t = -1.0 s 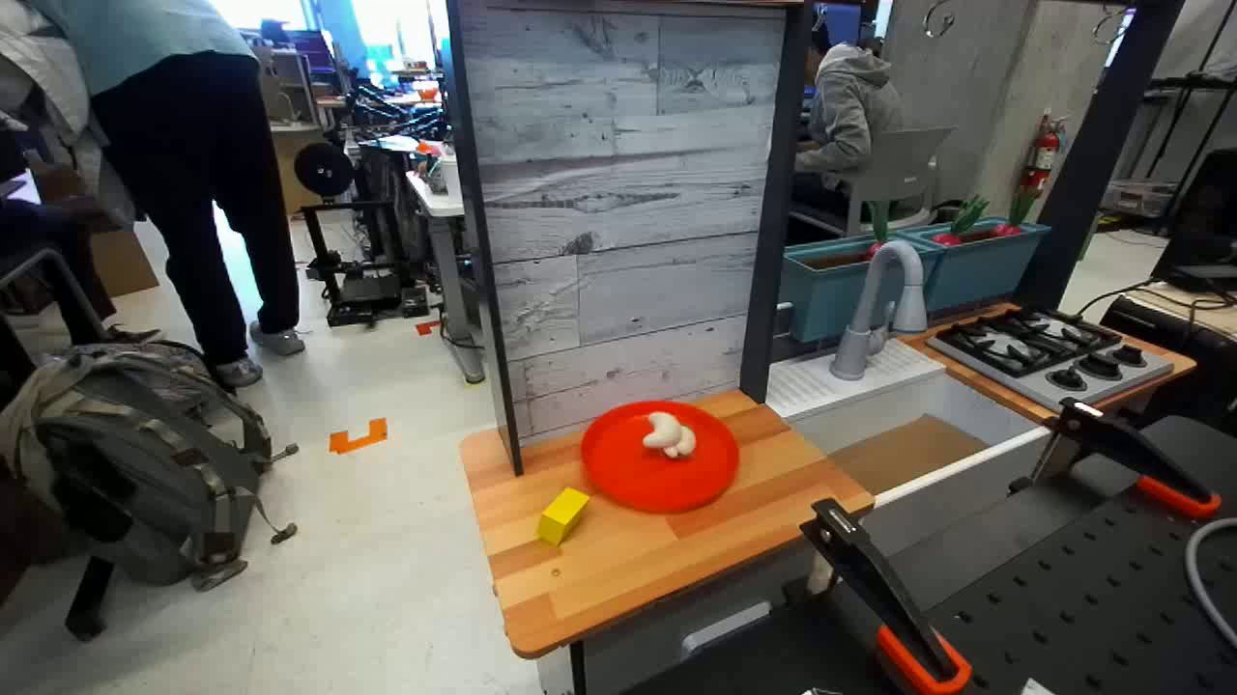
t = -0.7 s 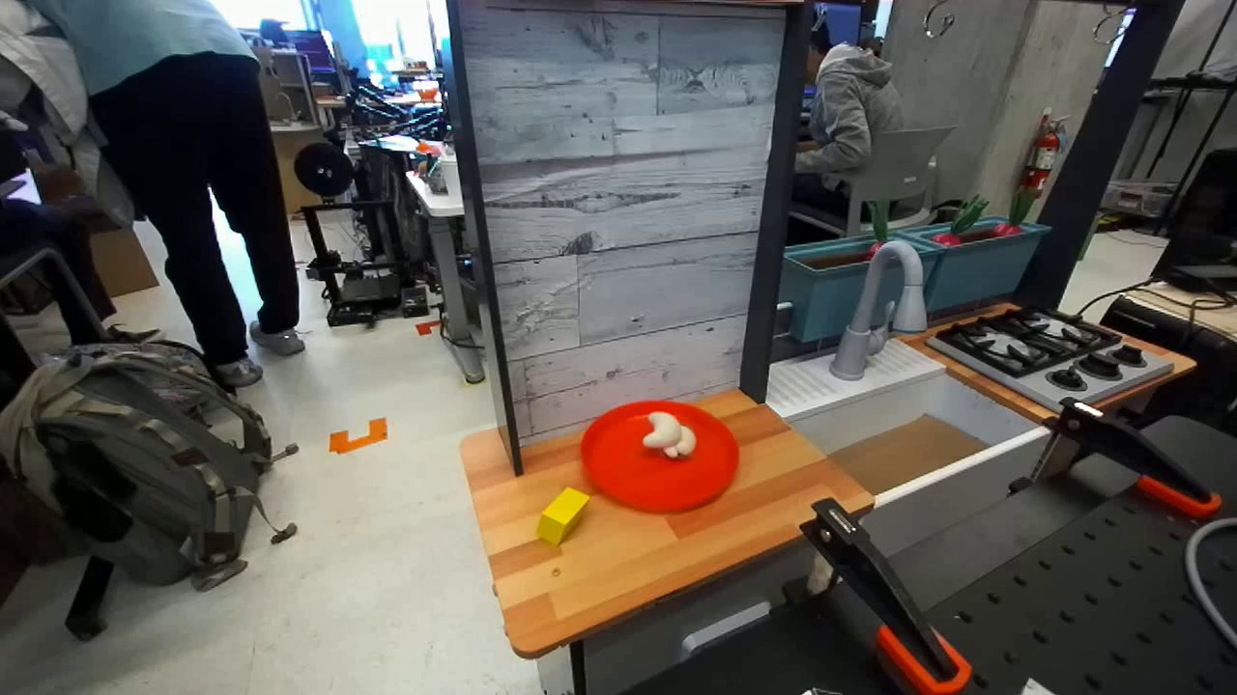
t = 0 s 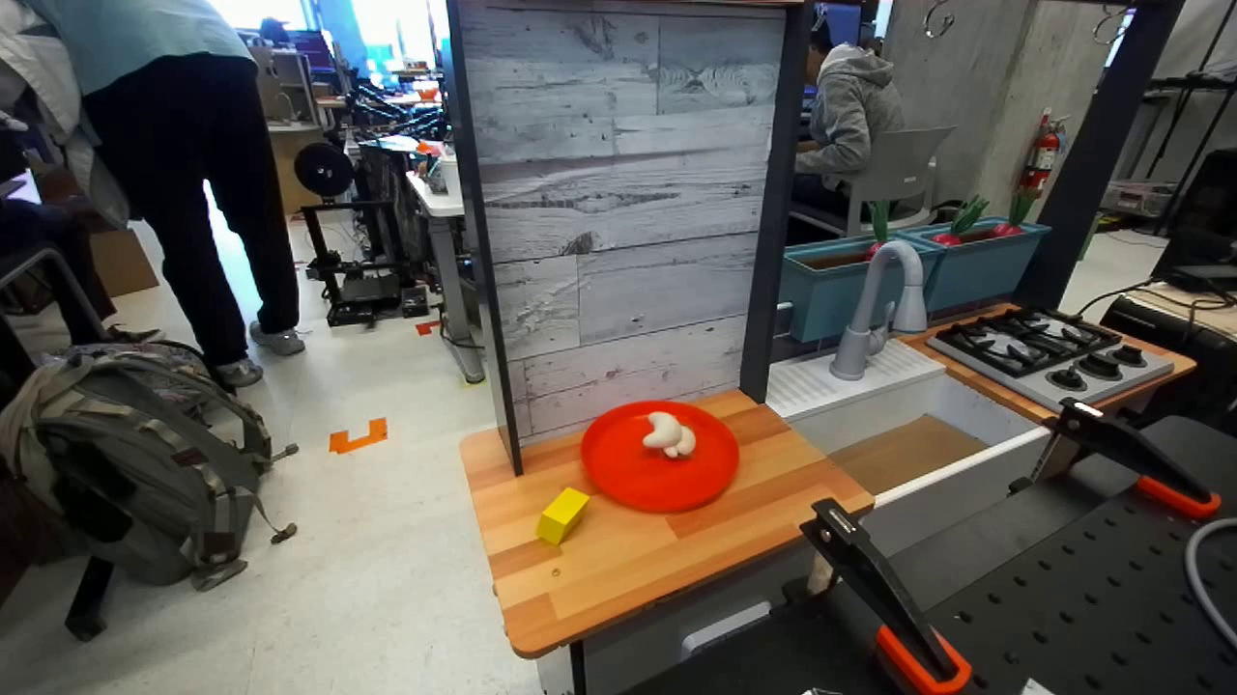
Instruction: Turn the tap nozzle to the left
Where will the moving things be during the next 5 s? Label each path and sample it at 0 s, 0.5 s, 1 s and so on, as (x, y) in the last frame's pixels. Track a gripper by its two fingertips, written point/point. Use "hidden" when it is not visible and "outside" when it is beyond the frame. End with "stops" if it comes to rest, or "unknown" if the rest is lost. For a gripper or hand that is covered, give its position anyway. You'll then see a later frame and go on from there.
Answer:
gripper: outside outside (1099, 139)/(1025, 141) (1052, 214)/(983, 218) (998, 254)/(932, 253) (970, 279)/(911, 277) (939, 296)/(917, 295) (932, 294)/(919, 293) (955, 284)/(904, 282) (940, 288)/(904, 287) (921, 290)/(903, 290)

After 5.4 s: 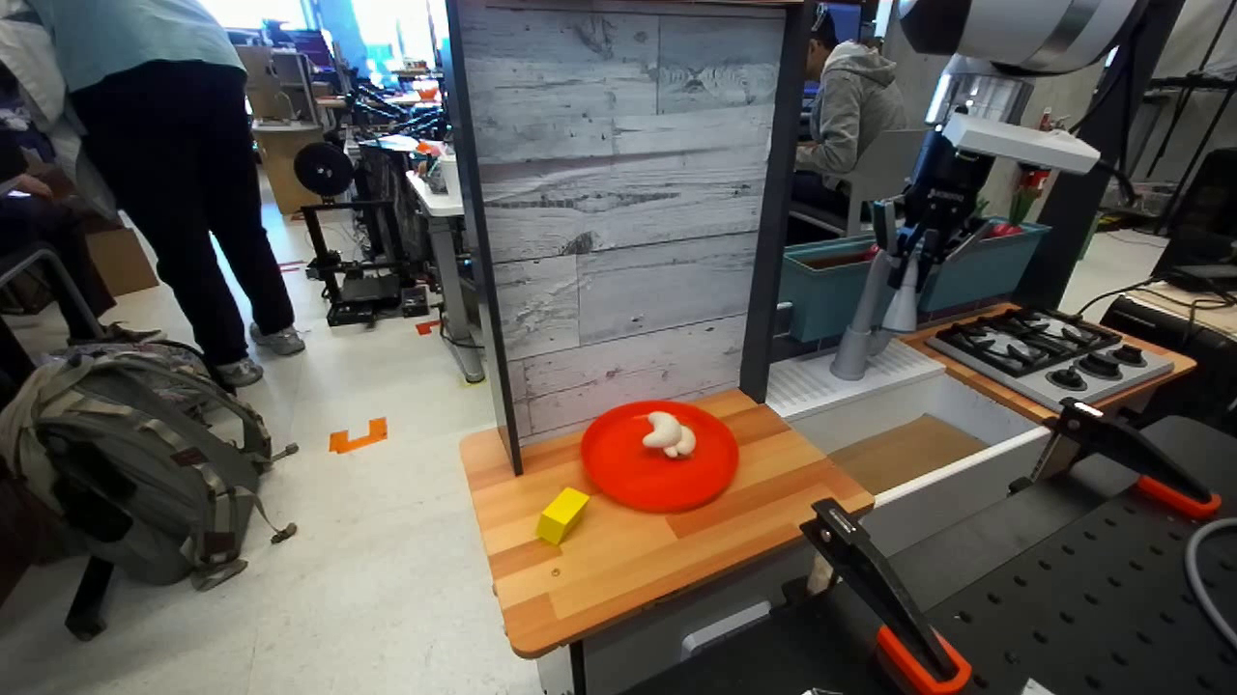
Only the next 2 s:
gripper: (913, 291)/(895, 288) (898, 291)/(880, 287) (864, 283)/(846, 278) (860, 281)/(817, 265) (869, 270)/(806, 246)

